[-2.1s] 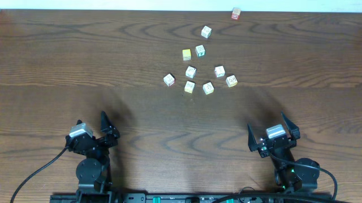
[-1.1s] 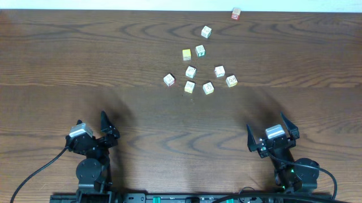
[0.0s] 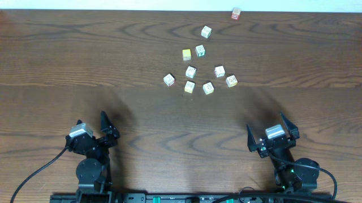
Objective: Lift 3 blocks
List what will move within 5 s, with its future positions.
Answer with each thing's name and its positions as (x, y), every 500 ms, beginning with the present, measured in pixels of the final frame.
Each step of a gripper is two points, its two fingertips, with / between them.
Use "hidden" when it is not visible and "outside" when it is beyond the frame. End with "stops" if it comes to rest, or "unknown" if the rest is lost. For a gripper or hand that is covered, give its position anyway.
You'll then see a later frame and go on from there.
robot's left gripper: (80, 121)/(102, 112) (80, 121)/(102, 112) (81, 120)/(103, 112) (93, 120)/(114, 114) (123, 111)/(142, 108) (124, 116)/(142, 111) (122, 113)/(140, 108) (122, 110)/(140, 105) (136, 108)/(153, 105) (135, 106)/(153, 103) (141, 92)/(159, 90)
robot's right gripper: (248, 125)/(278, 113) (249, 123)/(278, 115) (247, 123)/(274, 117) (244, 95)/(270, 93) (235, 89)/(258, 90) (234, 84)/(257, 83) (226, 92)/(248, 90) (228, 85)/(245, 81) (226, 86)/(238, 81) (227, 83)/(237, 79) (230, 80)/(234, 79)

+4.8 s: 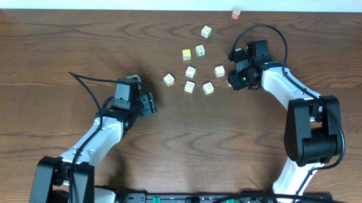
white block with yellow side: (231, 81) (229, 95) (221, 114) (215, 127) (214, 131) (212, 127) (212, 123) (214, 120) (215, 118) stops
robot's left gripper: (136, 100)/(153, 98) (151, 78)/(168, 77) (158, 73)/(176, 73) (160, 77)/(176, 81) (164, 73)/(174, 78) (165, 76)/(171, 78) (163, 81)/(169, 84) (160, 84)/(167, 86) (167, 91)/(174, 93) (160, 98)/(167, 97) (181, 111)/(189, 111)
robot's right gripper: (229, 80)/(234, 78) (231, 89)/(235, 88) (218, 113)/(223, 113) (211, 128)/(216, 127) (213, 133)/(218, 133) (211, 130)/(216, 130) (211, 121)/(216, 121) (210, 121)/(225, 119) (209, 99)/(231, 96) (222, 77)/(246, 74) (216, 70)/(225, 68)

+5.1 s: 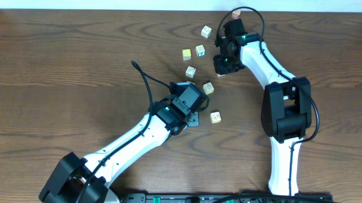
white picture block: (221, 72) (231, 82) (252, 96) (251, 110) (246, 117) (240, 117) (233, 117) (233, 117) (234, 117) (235, 117) (228, 118)
robot's left gripper: (182, 112)/(190, 112) (184, 109)/(191, 109) (202, 120)/(209, 120) (203, 122)/(210, 122) (202, 122)/(211, 122) (199, 118)/(209, 119) (197, 116)/(209, 116) (181, 106)/(195, 106) (178, 113)/(190, 113) (190, 116)/(191, 116) (196, 119)/(197, 119)
robot's right gripper: (218, 71)/(223, 70) (229, 78)/(233, 78) (257, 89)/(261, 89) (247, 109)/(252, 109) (242, 114)/(249, 115) (231, 115)/(239, 114) (227, 113)/(236, 112) (231, 111)/(238, 111) (243, 111)/(244, 111) (242, 118)/(242, 118) (234, 117)/(234, 117)

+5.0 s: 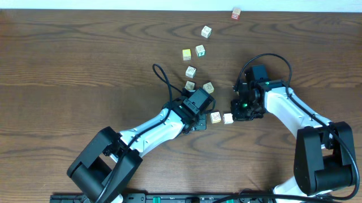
robot's left gripper: (196, 119)/(197, 119) (197, 118)/(198, 118) (197, 117)/(200, 117) (191, 116)/(194, 116) (158, 98)/(160, 97) (155, 100)/(157, 99) (154, 101)/(156, 101) (154, 101)/(156, 101) (163, 106)/(164, 106) (182, 111)/(183, 111) (189, 115)/(189, 114)
robot's right gripper: (234, 117)/(234, 117) (229, 115)/(229, 115) (226, 117)/(226, 117) (232, 112)/(232, 112) (222, 100)/(223, 100) (208, 104)/(208, 104) (211, 110)/(211, 110) (212, 109)/(212, 109) (239, 114)/(239, 114) (237, 119)/(237, 119) (234, 119)/(234, 119)

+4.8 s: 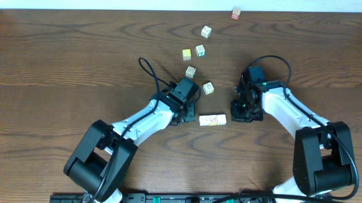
robot's left gripper: (185, 113)/(186, 113) (193, 118)/(194, 118) (194, 119)/(195, 119) (198, 117)/(198, 117) (198, 117)/(199, 117) (198, 117)/(199, 117) (200, 118)/(201, 118) (201, 115)/(202, 115) (202, 114)/(203, 114) stops
robot's right gripper: (236, 118)/(236, 118) (232, 118)/(232, 118) (222, 121)/(222, 121) (223, 120)/(223, 120) (224, 120)/(224, 120) (224, 120)/(224, 120) (224, 121)/(224, 121) (226, 118)/(226, 118) stops

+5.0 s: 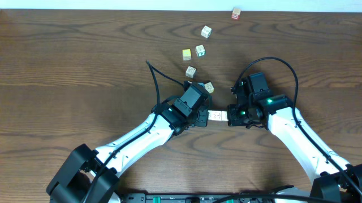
white picture block: (226, 116) (226, 117) (227, 114) (227, 112) (226, 112) (225, 112) (225, 106) (224, 107) (223, 110) stops
robot's left gripper: (203, 112)/(204, 112) (203, 112)/(204, 113) (204, 111)/(204, 111) (203, 110)/(204, 110) (202, 110)/(203, 110) (202, 110)/(202, 110) (203, 115)/(204, 115) (201, 117)/(201, 117) (199, 115)/(200, 115) (197, 112)/(198, 112) (196, 110)/(197, 110)
robot's right gripper: (228, 117)/(228, 117) (229, 118)/(229, 118) (229, 114)/(229, 114) (229, 112)/(229, 112) (228, 113)/(228, 113) (228, 113)/(228, 113) (229, 104)/(229, 104) (227, 107)/(227, 107) (227, 111)/(227, 111) stops

